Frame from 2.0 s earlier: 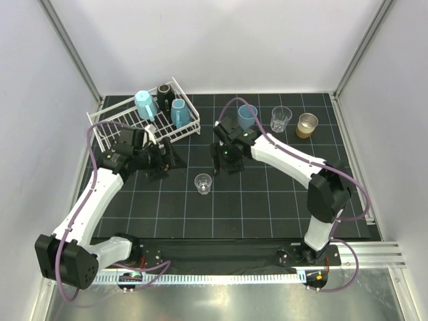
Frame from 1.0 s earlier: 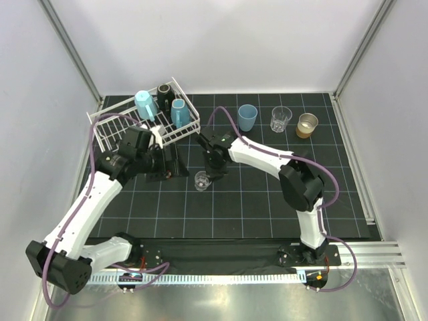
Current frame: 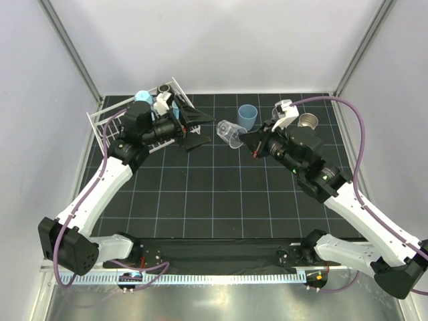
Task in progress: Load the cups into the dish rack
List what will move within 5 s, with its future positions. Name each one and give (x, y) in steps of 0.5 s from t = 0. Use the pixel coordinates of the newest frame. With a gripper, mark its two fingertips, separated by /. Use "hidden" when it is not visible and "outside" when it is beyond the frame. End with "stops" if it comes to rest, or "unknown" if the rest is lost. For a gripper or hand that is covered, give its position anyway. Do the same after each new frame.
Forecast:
small clear glass: (231, 134) (226, 131) (226, 132) (226, 132) (224, 134) (224, 135) (209, 130) (174, 118) hidden hidden hidden
robot's left gripper: (210, 138)/(214, 119) (218, 139)/(219, 119) (220, 133)/(219, 119) (221, 133)/(220, 118) (221, 133)/(221, 121) (223, 132)/(222, 121) (213, 130)/(215, 120) (168, 110)/(177, 105) (151, 115)/(161, 112) (153, 118)/(163, 116) (153, 120)/(163, 117)
robot's right gripper: (242, 135)/(242, 135) (236, 131)/(236, 131) (235, 133)/(235, 133) (234, 134)/(234, 134) (233, 135)/(233, 135) (233, 135)/(234, 135) (245, 145)/(254, 144) (272, 162)/(282, 162) (286, 171)/(297, 172) (290, 173)/(301, 174) (288, 174)/(300, 175)

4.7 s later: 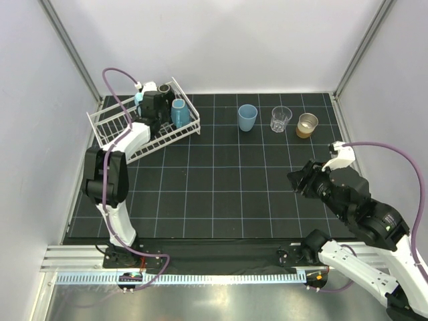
cream and brown cup: (306, 125) (306, 125) (306, 125) (306, 125) (306, 125) (306, 125) (306, 125) (306, 125) (305, 126) (303, 124) (297, 126)
robot's left gripper: (154, 117)/(164, 115) (152, 120)/(161, 117) (147, 124)/(165, 118) (142, 116)/(162, 104) (173, 161)/(194, 152) (169, 178)/(188, 173) (164, 188)/(183, 185) (169, 192)/(188, 189) (167, 193)/(187, 191) (168, 180)/(189, 180) (176, 177)/(196, 175)
robot's right gripper: (289, 174)/(301, 175) (288, 174)/(300, 175) (287, 174)/(298, 175) (282, 174)/(294, 174) (259, 170)/(271, 170) (271, 137)/(281, 142) (302, 120)/(313, 130) (309, 113)/(321, 123) (310, 129)/(313, 132) (313, 125)/(313, 125) (305, 134)/(305, 135)

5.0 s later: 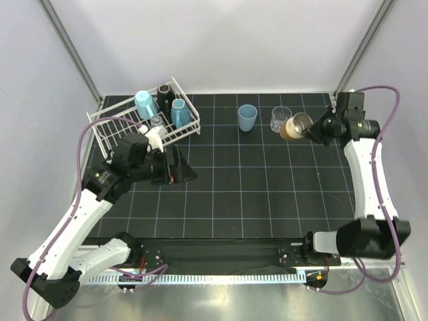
cream and brown cup: (296, 126) (261, 148) (258, 152) (249, 148) (240, 149) (239, 148) (240, 147) (242, 144) (243, 141) (238, 142) (209, 133)
robot's left gripper: (176, 178)/(197, 175) (183, 172)/(199, 156) (205, 164)/(210, 138) (227, 159)/(227, 130) (236, 159)/(237, 131) (237, 152)/(237, 132) (239, 151)/(239, 132) (240, 150)/(239, 127) (241, 145)/(240, 126) (240, 145)/(239, 127) (208, 134)/(210, 118)
robot's right gripper: (303, 134)/(304, 134) (272, 151)/(272, 151) (268, 147)/(268, 147) (258, 143)/(258, 143) (247, 145)/(247, 145) (247, 142)/(247, 141) (250, 141)/(250, 141) (252, 140)/(252, 139) (252, 137)/(253, 137) (248, 142)/(258, 140) (260, 154)/(276, 153)

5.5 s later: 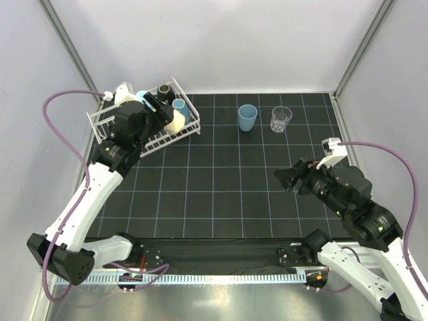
cream and brown cup: (172, 121) hidden hidden hidden hidden hidden (127, 116) stops
robot's left gripper: (156, 117)/(170, 107) (123, 121)/(138, 113) (117, 122)/(130, 114) (121, 114)/(133, 106) (121, 113)/(133, 106) (115, 119)/(131, 107) (113, 114)/(130, 100) (131, 126)/(150, 110) (142, 152)/(164, 147) (130, 169)/(153, 167) (134, 165)/(157, 163)
robot's right gripper: (276, 171)/(292, 170) (291, 177)/(311, 175) (297, 178)/(319, 176) (300, 178)/(323, 177) (299, 177)/(322, 176) (298, 177)/(321, 177) (290, 175)/(312, 174) (269, 161)/(290, 162) (249, 114)/(266, 120) (250, 113)/(263, 120) (255, 115)/(265, 121)

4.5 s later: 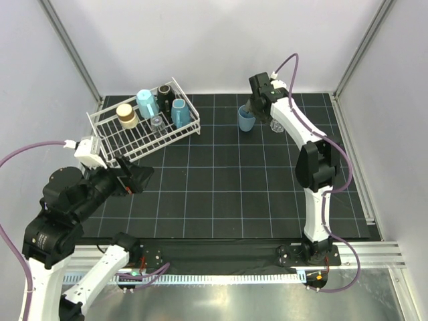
blue plastic tumbler: (247, 118) (247, 118) (248, 119) (244, 119) (238, 123) (250, 140) (256, 136) (256, 135) (256, 134) (254, 131) (253, 135)
robot's left gripper: (130, 169)/(153, 167) (134, 165)/(157, 163) (135, 165)/(158, 161) (135, 156)/(158, 151) (175, 143)/(190, 133) (210, 134)/(213, 111) (238, 142)/(238, 115) (245, 138)/(244, 111) (245, 134)/(245, 113) (245, 132)/(245, 114) (242, 132)/(243, 117)
robot's right gripper: (250, 113)/(263, 120) (255, 115)/(265, 121) (256, 120)/(261, 123) (254, 121)/(254, 121) (250, 125)/(250, 125) (268, 135)/(268, 135) (272, 131)/(272, 131) (272, 131)/(272, 131) (270, 129)/(270, 129) (269, 128)/(269, 128) (261, 138)/(272, 134)

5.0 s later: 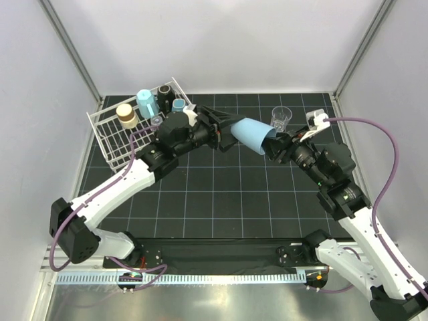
blue plastic tumbler: (253, 135) (206, 124) (157, 128) hidden hidden hidden hidden hidden (140, 136) stops
robot's left gripper: (242, 132)/(243, 117) (187, 115)/(198, 105) (122, 121)/(136, 114) (121, 121)/(135, 115) (128, 125)/(140, 119) (129, 130)/(141, 124) (127, 138)/(145, 126) (129, 122)/(148, 107) (185, 139)/(202, 130) (179, 163)/(197, 156) (150, 180)/(172, 178)
robot's right gripper: (261, 138)/(272, 134) (278, 153)/(293, 151) (287, 164)/(303, 163) (293, 166)/(310, 165) (295, 167)/(313, 166) (295, 167)/(313, 166) (295, 167)/(313, 166) (289, 166)/(307, 165) (268, 172)/(284, 175) (269, 166)/(282, 175) (285, 109)/(295, 121)

